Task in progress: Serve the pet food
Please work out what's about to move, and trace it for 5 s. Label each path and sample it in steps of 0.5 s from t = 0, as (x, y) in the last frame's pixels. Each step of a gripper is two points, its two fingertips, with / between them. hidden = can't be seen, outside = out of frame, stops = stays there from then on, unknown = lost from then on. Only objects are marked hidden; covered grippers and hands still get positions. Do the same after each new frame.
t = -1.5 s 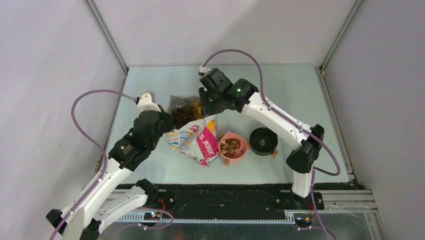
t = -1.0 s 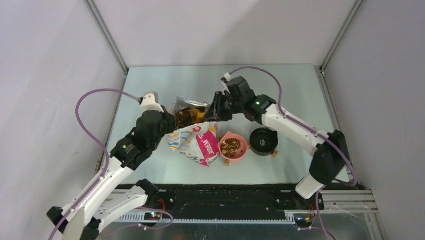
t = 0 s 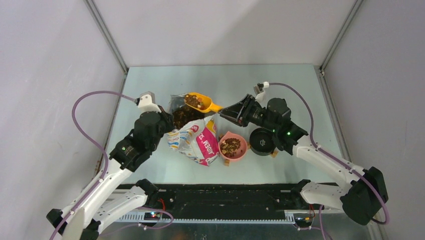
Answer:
yellow plastic scoop: (203, 103) (202, 101) (201, 99) (208, 100) (229, 107) (242, 126) (247, 145) (249, 147) (251, 146) (251, 147) (250, 144)
robot's right gripper: (219, 111)/(221, 113) (219, 110)/(220, 111) (223, 109)/(222, 111) (227, 112)/(226, 113) (246, 120)/(246, 121) (257, 140)/(259, 142) (257, 154)/(260, 156) (259, 153)/(262, 155) (260, 150)/(264, 151) (261, 153)/(265, 154) (255, 153)/(259, 154)

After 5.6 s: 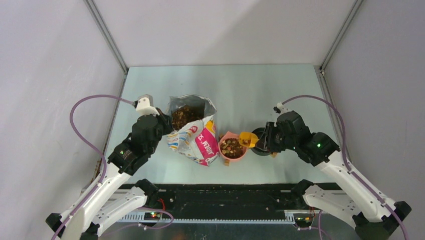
yellow plastic scoop: (249, 140) (251, 142) (250, 141) (238, 121) (209, 99) (205, 107) (202, 110) (198, 113) (195, 117) (195, 115) (196, 112)
robot's right gripper: (257, 145)/(261, 145) (258, 148)/(263, 147) (258, 147)/(262, 146) (260, 130)/(264, 131) (218, 99)/(222, 99) (215, 109)/(220, 107) (210, 113)/(215, 111) (203, 122)/(207, 121) (199, 125)/(202, 126) (200, 124)/(203, 126) (208, 124)/(210, 126)

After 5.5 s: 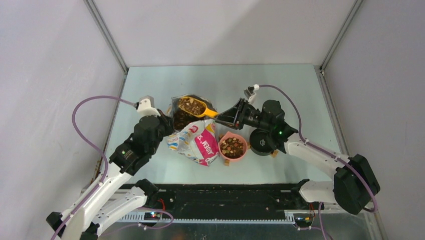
yellow plastic scoop: (197, 108) (195, 109) (199, 115) (202, 113) (202, 113) (201, 113) (203, 113) (205, 110) (215, 107) (228, 104) (241, 103)
robot's right gripper: (214, 117)/(215, 119) (212, 118)/(213, 120) (218, 125)/(219, 127) (219, 125)/(220, 126) (221, 125)/(220, 126) (218, 125)/(218, 127) (220, 125)/(220, 127) (224, 125)/(224, 127) (231, 124)/(231, 125) (244, 122)/(244, 123) (254, 124)/(254, 125)

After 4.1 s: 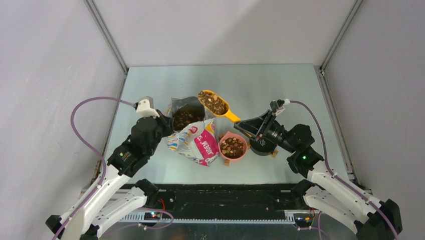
yellow plastic scoop: (218, 105) (232, 104) (244, 104) (259, 111) (269, 119) (272, 129) (274, 136) (274, 140) (274, 143) stops
robot's right gripper: (235, 123)/(234, 124) (247, 122)/(247, 124) (257, 124)/(257, 126) (268, 131)/(268, 133) (276, 139)/(277, 141) (278, 146)/(279, 148) (278, 151)/(279, 154) (278, 153)/(280, 156) stops

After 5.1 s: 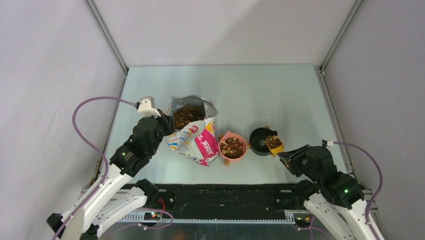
robot's right gripper: (279, 154)/(281, 158) (279, 154)/(280, 158) (279, 153)/(280, 157) (278, 150)/(279, 154) (276, 147)/(278, 152) (276, 146)/(278, 150) (279, 144)/(282, 148) (282, 142)/(285, 146) (282, 144)/(285, 147) (280, 144)/(284, 146) (285, 143)/(290, 146)

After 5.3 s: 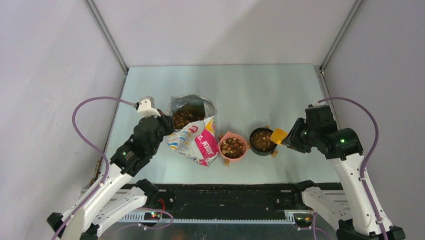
yellow plastic scoop: (280, 137) (272, 126) (231, 110) (206, 105) (198, 108) (196, 113) (194, 118) (193, 117) (193, 115) (198, 114) (201, 114)
robot's right gripper: (283, 143)/(288, 145) (279, 136)/(283, 138) (249, 123)/(251, 124) (217, 108)/(222, 107) (216, 116)/(220, 115) (204, 122)/(209, 121) (197, 126)/(201, 126) (197, 127)/(200, 128) (204, 125)/(207, 126) (210, 128)/(212, 129) (218, 129)/(218, 131)

